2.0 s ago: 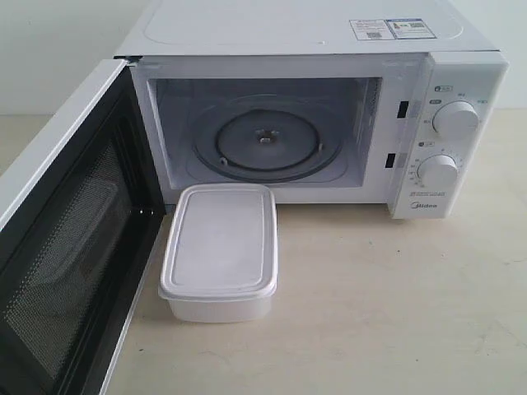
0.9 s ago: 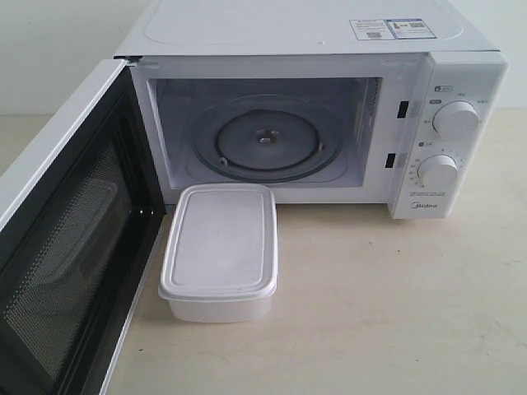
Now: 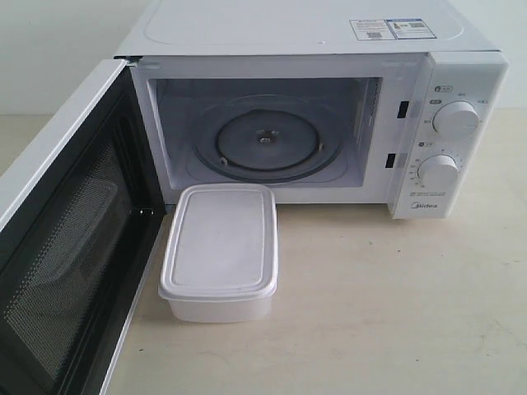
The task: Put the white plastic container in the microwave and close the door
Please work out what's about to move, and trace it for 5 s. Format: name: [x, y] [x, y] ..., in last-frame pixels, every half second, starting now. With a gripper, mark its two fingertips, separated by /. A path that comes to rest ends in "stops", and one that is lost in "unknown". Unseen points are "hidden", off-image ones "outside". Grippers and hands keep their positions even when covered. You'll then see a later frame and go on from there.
robot's right gripper: outside outside outside [406, 150]/[406, 150] [369, 204]/[369, 204] [299, 238]/[299, 238] [264, 217]/[282, 237] [261, 224]/[281, 241] [260, 229]/[280, 247] [260, 224]/[279, 242] [255, 225]/[264, 233]

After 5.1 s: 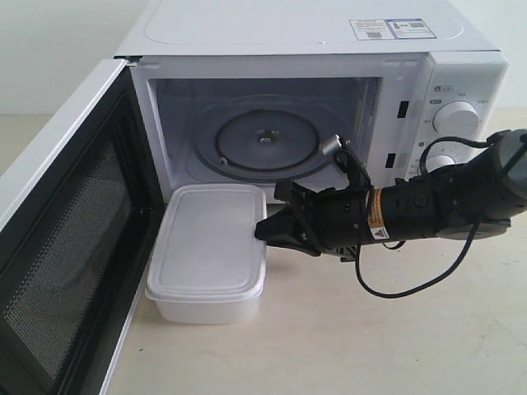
white plastic container: [208, 252] [215, 259] [235, 250] [252, 244] [249, 216] [251, 210] [258, 198] [272, 174] [259, 160] [261, 138] [259, 134]
robot's right gripper: [257, 229]/[262, 234] [260, 231]/[262, 232] [285, 222]/[287, 224] [314, 230]/[315, 232] [312, 216]/[313, 218] [300, 224]/[302, 226] [322, 213]/[323, 216] [324, 188]/[324, 191] [298, 173]/[298, 175] [295, 139]/[296, 142] [288, 134]/[289, 136]

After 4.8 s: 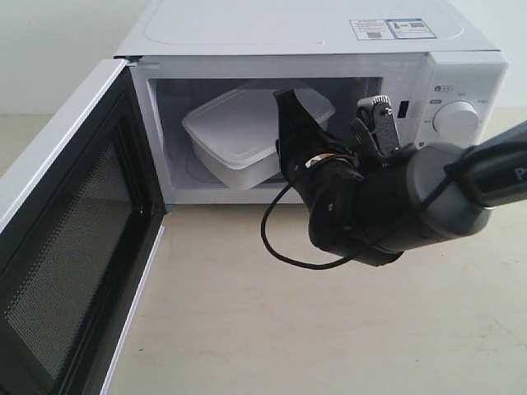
white plastic container: [258, 135] [261, 132] [266, 132] [268, 132] [268, 132] [268, 132] [267, 132] [267, 127] stops
robot's right gripper: [290, 135]/[291, 137] [292, 132]/[293, 134] [290, 113]/[292, 120] [280, 110]/[289, 131] [258, 162]/[274, 179] [242, 226]/[243, 226] [270, 183]/[270, 183] [245, 162]/[245, 162] [245, 148]/[245, 148] [281, 181]/[281, 181] [286, 227]/[286, 227]

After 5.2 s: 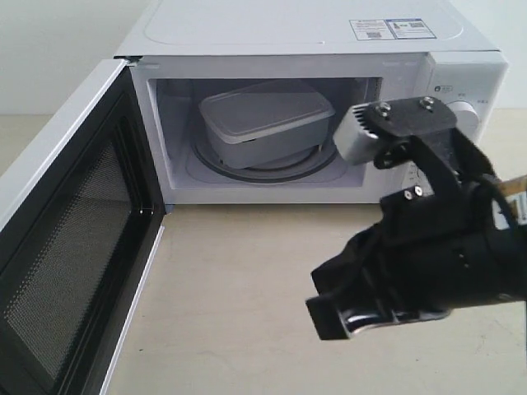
robot's right gripper: [316, 275]/[316, 275] [403, 235]/[403, 235] [442, 315]/[442, 315] [520, 263]/[520, 263] outside outside outside stops

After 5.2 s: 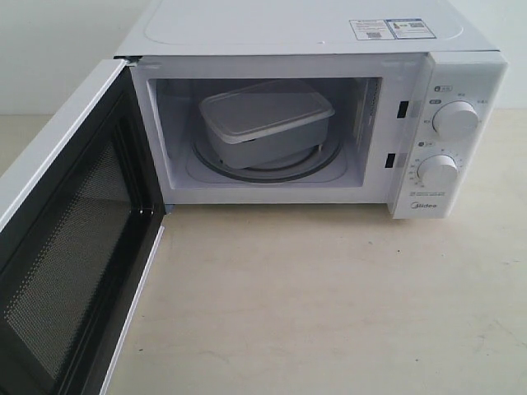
microwave door: [70, 245] [70, 245] [70, 245] [108, 251] [152, 253] [206, 245] [205, 245] [206, 245] [243, 218] [277, 172] [271, 148]
robot's left gripper: outside outside outside [21, 248]/[22, 251] [67, 244]/[68, 247] [94, 258]/[95, 262] [103, 222]/[104, 225] [136, 224]/[137, 227] [211, 172]/[212, 175] [234, 111]/[235, 114] [235, 105]/[236, 108]
robot's right gripper: outside outside outside outside outside outside outside outside [515, 68]/[516, 68] [474, 152]/[474, 152] [397, 149]/[397, 149]

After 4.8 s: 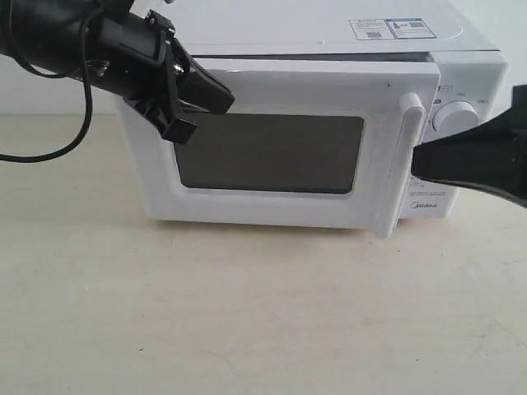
robot's left gripper: [233, 102]/[235, 105] [222, 75]/[224, 78] [193, 96]/[195, 98] [134, 131]/[135, 133] [131, 171]/[132, 174] [128, 175]/[129, 177] [126, 173]/[127, 176] [123, 171]/[124, 174] [123, 171]/[124, 174] [105, 127]/[106, 130] outside
robot's right gripper: [414, 159]/[414, 159] [402, 93]/[402, 93] [353, 125]/[353, 125] [366, 112]/[366, 112] [360, 104]/[360, 104] [377, 88]/[377, 88] [387, 79]/[387, 79] [370, 68]/[370, 68] [383, 59]/[383, 59] [522, 78]/[522, 78] outside

